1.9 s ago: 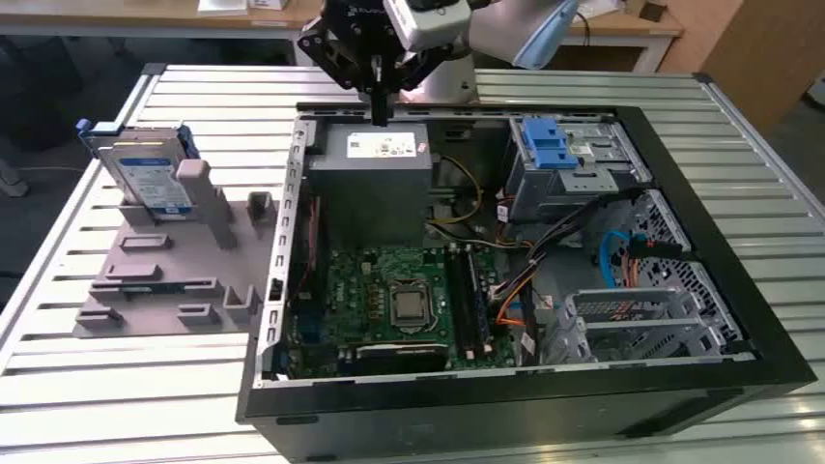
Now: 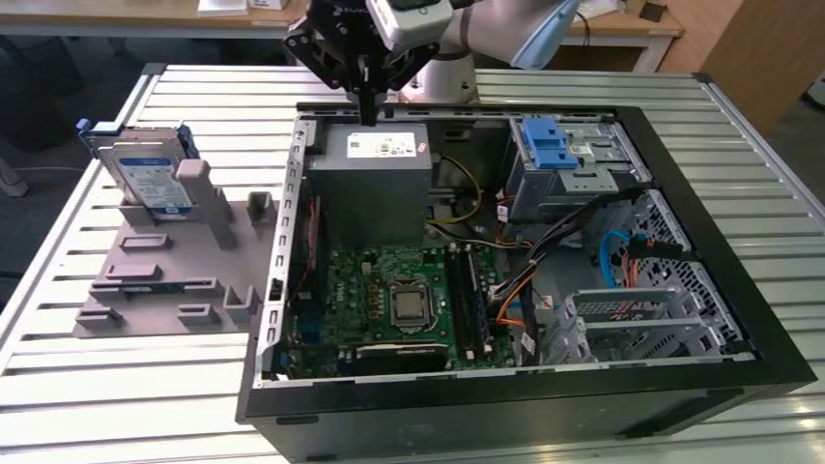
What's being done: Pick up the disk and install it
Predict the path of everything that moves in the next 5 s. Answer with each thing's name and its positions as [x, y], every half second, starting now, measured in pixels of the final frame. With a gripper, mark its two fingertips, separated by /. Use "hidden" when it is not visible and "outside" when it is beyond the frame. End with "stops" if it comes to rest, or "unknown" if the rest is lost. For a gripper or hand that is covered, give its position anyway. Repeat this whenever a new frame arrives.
gripper: [375, 124]/[374, 124] [366, 123]/[365, 123] [356, 123]/[356, 123] [350, 123]/[349, 123] [345, 123]/[344, 123] [339, 123]/[339, 123] [333, 123]/[332, 123] [326, 123]/[326, 123] [321, 123]/[320, 123] [315, 123]/[314, 123] [306, 123]/[305, 123]

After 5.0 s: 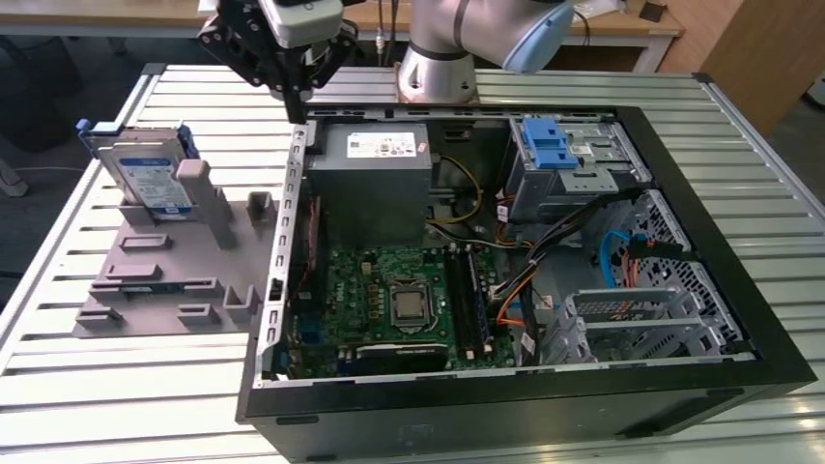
gripper: [306, 123]/[305, 123] [296, 122]/[295, 122] [288, 122]/[287, 122] [282, 122]/[281, 122] [276, 122]/[275, 122] [270, 122]/[270, 122] [265, 122]/[265, 122] [259, 122]/[258, 122] [252, 121]/[252, 121] [246, 121]/[245, 121] [239, 121]/[239, 121]

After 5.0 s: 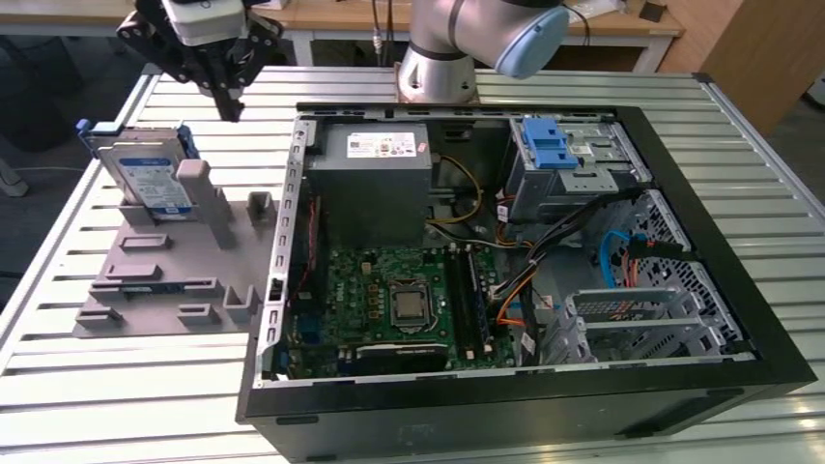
gripper: [239, 121]/[239, 121] [233, 121]/[233, 121] [228, 121]/[227, 121] [223, 121]/[222, 121] [218, 121]/[217, 121] [212, 121]/[212, 121] [207, 121]/[206, 121] [201, 121]/[200, 121] [194, 122]/[194, 122] [188, 122]/[188, 122] [181, 122]/[181, 122]

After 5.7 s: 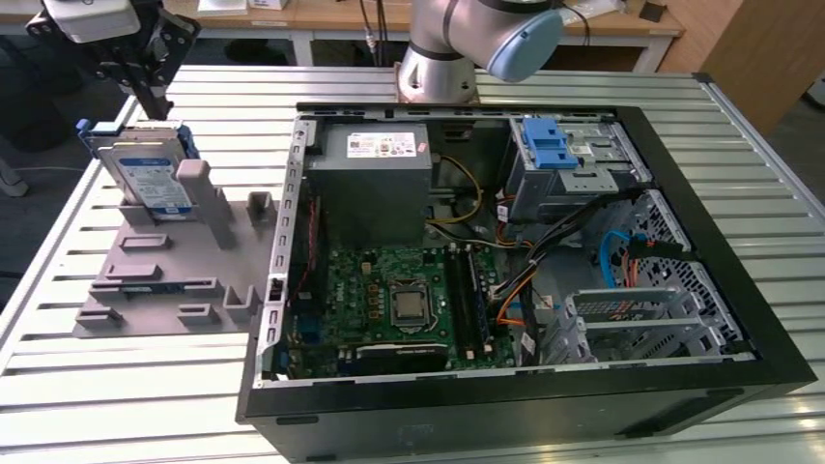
gripper: [168, 120]/[167, 120] [158, 118]/[157, 118] [150, 115]/[149, 115] [144, 114]/[143, 114] [135, 116]/[135, 116] [130, 116]/[130, 116] [124, 115]/[123, 115] [117, 114]/[116, 114] [111, 114]/[111, 114] [106, 113]/[106, 113] [103, 113]/[102, 113]

